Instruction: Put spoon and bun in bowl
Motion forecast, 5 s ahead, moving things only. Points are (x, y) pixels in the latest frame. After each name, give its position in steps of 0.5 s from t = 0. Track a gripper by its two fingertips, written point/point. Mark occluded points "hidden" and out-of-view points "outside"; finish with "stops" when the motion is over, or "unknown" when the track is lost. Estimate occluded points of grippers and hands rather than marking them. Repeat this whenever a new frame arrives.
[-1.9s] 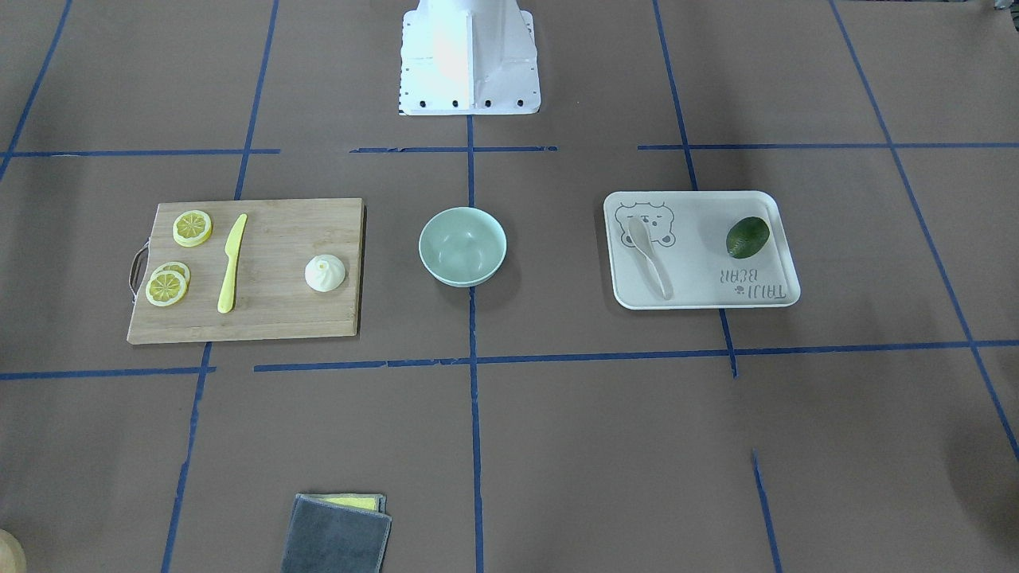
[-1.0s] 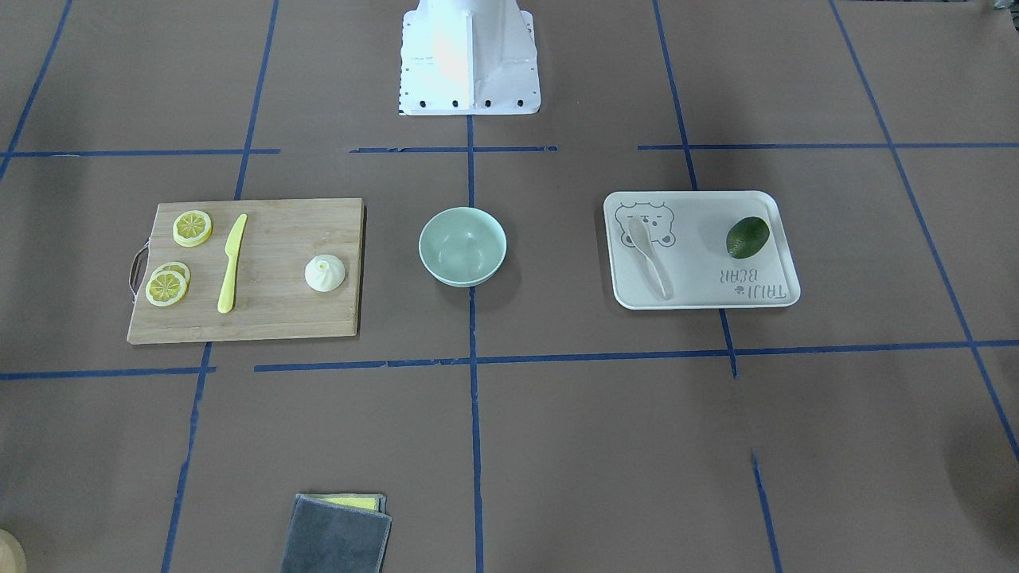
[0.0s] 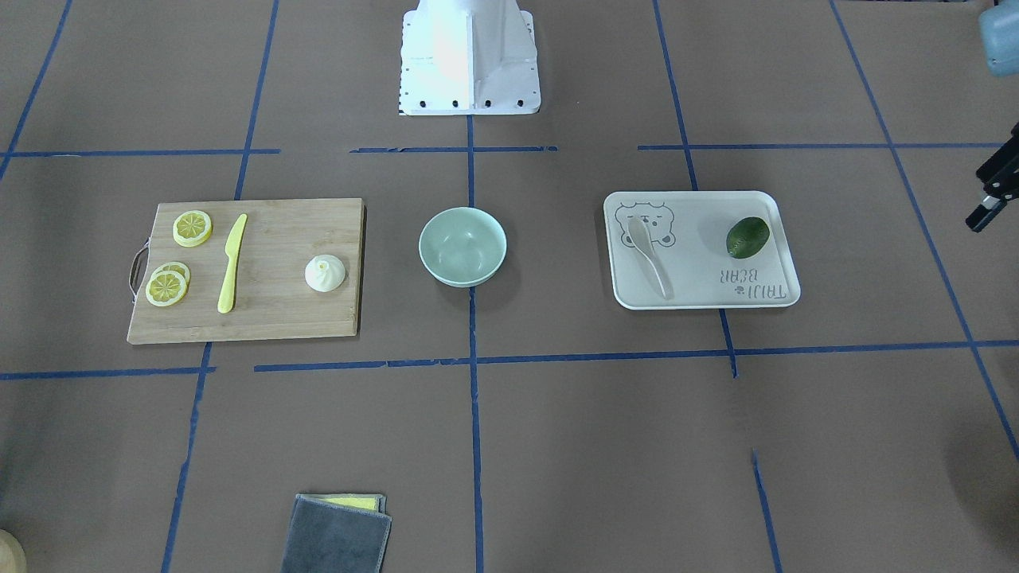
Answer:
white spoon: (650, 256) (650, 256) (650, 256) (650, 256) (650, 256) (650, 256) (650, 256) (595, 255) (537, 254) (488, 254) (484, 258)
robot's left gripper: outside/(975, 229) (849, 275)/(781, 257) (751, 264)/(692, 261) (693, 271)/(660, 276) (676, 272)/(647, 277) (669, 271)/(649, 275) (660, 271)/(652, 273) (641, 267)/(633, 270) (560, 268)/(552, 273) (498, 255)/(488, 260) (511, 236)/(469, 253)

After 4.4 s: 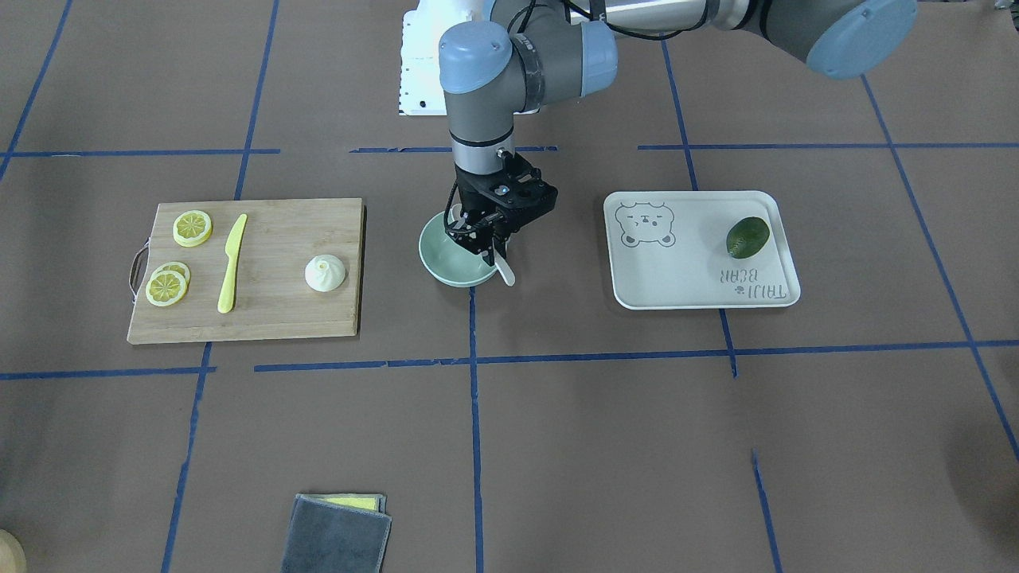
white bun: (325, 272) (325, 272) (325, 272) (325, 272) (325, 272) (325, 272) (325, 272) (325, 272) (325, 272) (326, 274) (377, 265)
robot's left gripper: (502, 258)/(493, 263) (504, 241)/(470, 257) (575, 223)/(516, 228) (717, 243)/(649, 229) (980, 258)/(896, 233) outside outside stops
robot's right gripper: outside outside outside outside (4, 205)/outside (132, 227)/(58, 259) (272, 231)/(206, 255) (336, 250)/(277, 266) (339, 261)/(289, 274) (331, 266)/(318, 270) (380, 255)/(374, 257)

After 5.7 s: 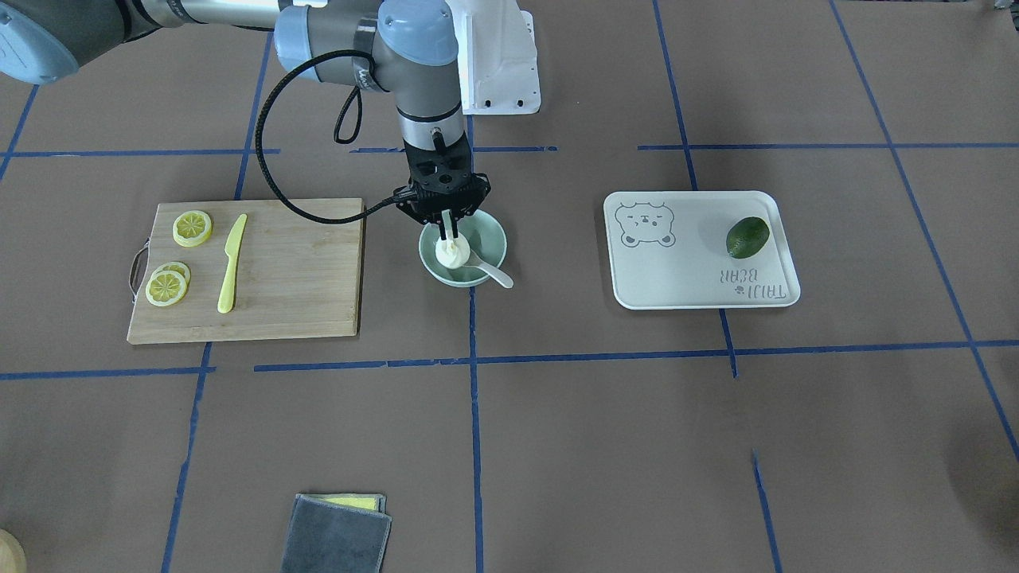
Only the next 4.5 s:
robot's right gripper: (455, 238)/(448, 239) (469, 235)/(425, 243) (379, 277)/(313, 297) (109, 315)/(28, 347) outside outside stops

